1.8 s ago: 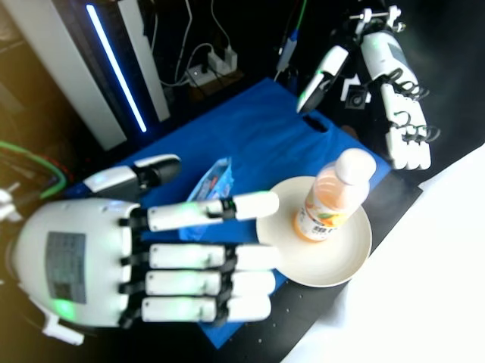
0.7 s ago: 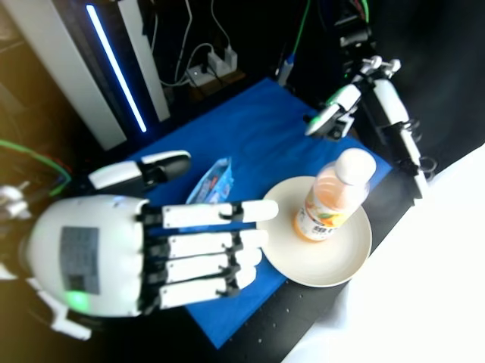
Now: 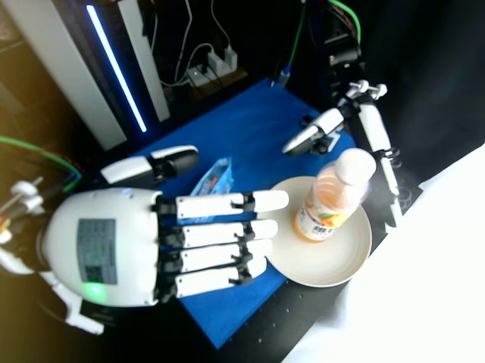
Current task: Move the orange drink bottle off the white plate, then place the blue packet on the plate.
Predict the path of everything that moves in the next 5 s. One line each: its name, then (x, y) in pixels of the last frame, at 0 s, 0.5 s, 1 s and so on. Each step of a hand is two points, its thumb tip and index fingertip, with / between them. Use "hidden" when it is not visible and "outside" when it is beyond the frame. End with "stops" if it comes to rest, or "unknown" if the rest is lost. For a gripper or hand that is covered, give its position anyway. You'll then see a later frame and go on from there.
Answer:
orange drink bottle: (332, 198) (331, 198) (318, 197) (318, 191) (322, 153) (327, 115) (316, 103) (308, 109) (303, 112) stops
left robot hand: (197, 157)/(287, 198) (197, 157)/(287, 201) (200, 156)/(289, 198) (202, 155)/(291, 196) (203, 153)/(293, 192) (205, 151)/(295, 189) (203, 153)/(290, 193) (203, 153)/(290, 193) (205, 155)/(290, 191) (205, 152)/(291, 189) (193, 155)/(278, 188)
right robot hand: (284, 152)/(400, 225) (276, 157)/(389, 236) (283, 185)/(350, 242) (281, 181)/(330, 224) (287, 144)/(332, 189) (293, 107)/(333, 155) (286, 96)/(321, 139) (280, 100)/(311, 142) (276, 101)/(304, 142) (275, 89)/(343, 153) (280, 75)/(361, 145)

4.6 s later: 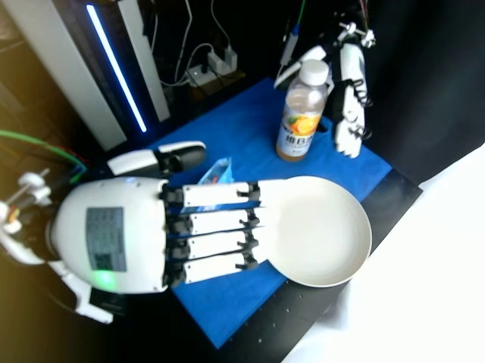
blue packet: (206, 200) (206, 200) (206, 200) (206, 200) (202, 198) (197, 198) (209, 199) (229, 198) (249, 197) (281, 196) (304, 199)
left robot hand: (205, 151)/(292, 188) (190, 156)/(274, 187) (176, 160)/(256, 187) (171, 167)/(242, 191) (180, 184)/(232, 201) (185, 202)/(223, 208) (195, 204)/(235, 207) (215, 200)/(261, 197) (235, 195)/(286, 188) (266, 203)/(311, 204) (287, 209)/(330, 216)
right robot hand: (275, 85)/(353, 156) (281, 73)/(363, 142) (286, 60)/(372, 129) (289, 52)/(379, 120) (290, 48)/(382, 118) (294, 41)/(383, 116) (298, 40)/(384, 115) (301, 41)/(386, 113) (305, 42)/(387, 111) stops

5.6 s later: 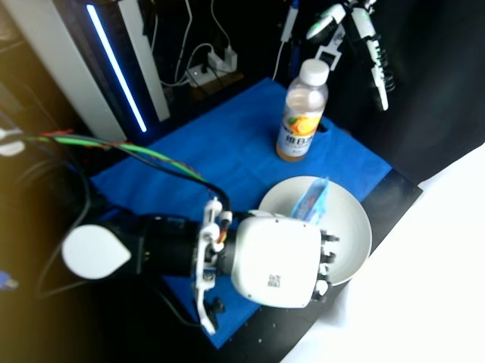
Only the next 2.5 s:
blue packet: (304, 219) (298, 221) (302, 220) (293, 216) hidden (284, 231)
left robot hand: (289, 225)/(328, 237) (285, 228)/(324, 240) (286, 213)/(357, 240) (276, 172)/(384, 206) (255, 129)/(399, 140) (231, 110)/(380, 87)
right robot hand: (308, 38)/(386, 110) (304, 39)/(382, 111) (301, 42)/(380, 111) (305, 42)/(380, 110) (315, 33)/(388, 95) (321, 8)/(404, 70)

